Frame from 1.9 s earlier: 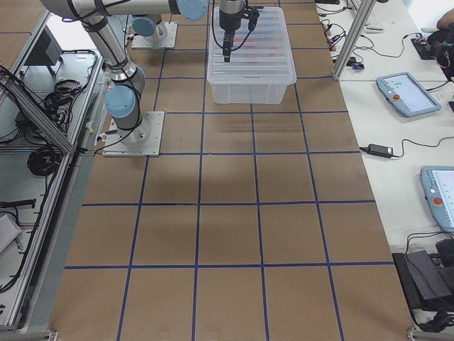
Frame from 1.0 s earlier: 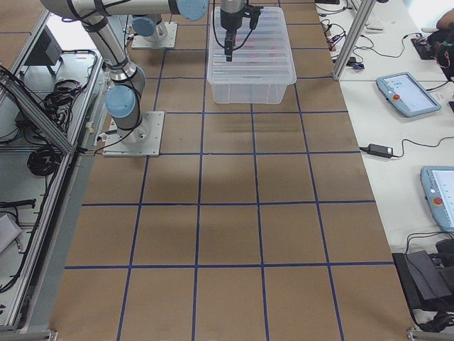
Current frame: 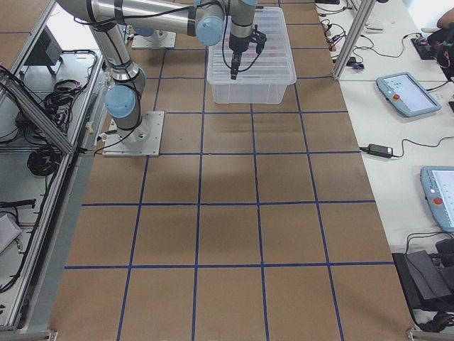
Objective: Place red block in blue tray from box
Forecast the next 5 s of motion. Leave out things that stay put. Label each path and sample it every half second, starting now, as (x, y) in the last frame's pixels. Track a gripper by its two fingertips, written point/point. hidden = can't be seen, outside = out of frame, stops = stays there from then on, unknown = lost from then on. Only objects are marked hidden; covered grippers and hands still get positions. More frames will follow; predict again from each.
clear plastic box lid: (250, 43) (250, 43) (250, 43) (251, 45) (251, 47) (251, 49) (251, 54) (251, 59) (251, 64) (251, 67) (251, 69)
robot's right gripper: (238, 66)/(235, 80) (247, 75)/(245, 88) (248, 80)/(246, 94) (248, 83)/(246, 97) (250, 85)/(248, 98) (252, 86)/(249, 100) (252, 92)/(250, 106) (252, 99)/(251, 114) (251, 107)/(252, 123) (251, 111)/(252, 127) (251, 112)/(252, 128)

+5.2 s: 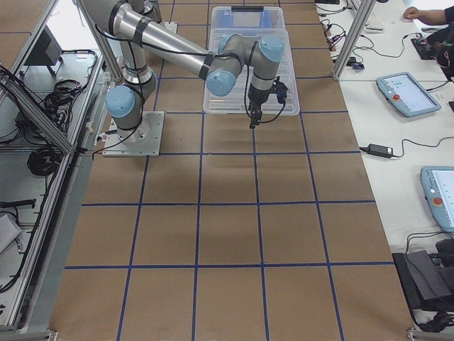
robot's left gripper: outside outside (252, 6)/(253, 15) (249, 17)/(250, 26) (249, 25)/(251, 34) (249, 29)/(250, 38) (248, 35)/(249, 44) (250, 41)/(251, 47) (251, 40)/(251, 43) (250, 28)/(251, 32) (249, 8)/(249, 11)
robot's right gripper: (251, 112)/(252, 128) (252, 108)/(253, 124) (255, 100)/(256, 116) (254, 90)/(255, 106) (252, 86)/(254, 102) (252, 86)/(254, 101) (252, 86)/(253, 101) (254, 85)/(255, 101) (253, 86)/(253, 101) stops

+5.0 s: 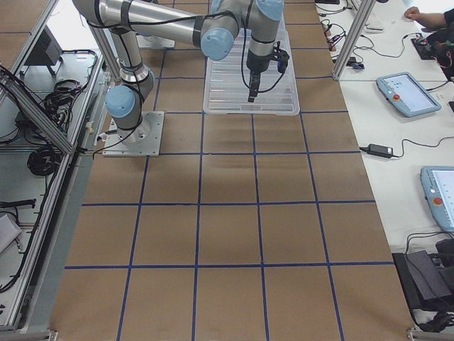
clear plastic box lid: (250, 70) (250, 70) (250, 70) (250, 70) (250, 70) (250, 69) (250, 66) (250, 64) (250, 57) (250, 48) (250, 44)
robot's left gripper: (249, 9)/(249, 12) outside outside (247, 10)/(246, 12) (248, 3)/(246, 9) outside outside outside outside stops
robot's right gripper: (252, 86)/(251, 101) (252, 87)/(252, 102) (256, 96)/(254, 111) (257, 109)/(255, 125) (256, 118)/(254, 134) (254, 119)/(253, 134) (254, 114)/(254, 129) (254, 107)/(255, 122) (254, 99)/(255, 114) (253, 90)/(254, 104) (253, 86)/(253, 100)

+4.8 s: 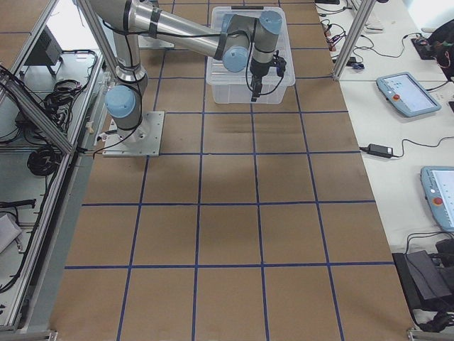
robot's right gripper: (253, 87)/(253, 101) (253, 85)/(254, 99) (258, 81)/(259, 95) (252, 67)/(252, 81) (245, 60)/(246, 74) (243, 55)/(244, 70) (239, 53)/(239, 68) (235, 55)/(234, 69) stops

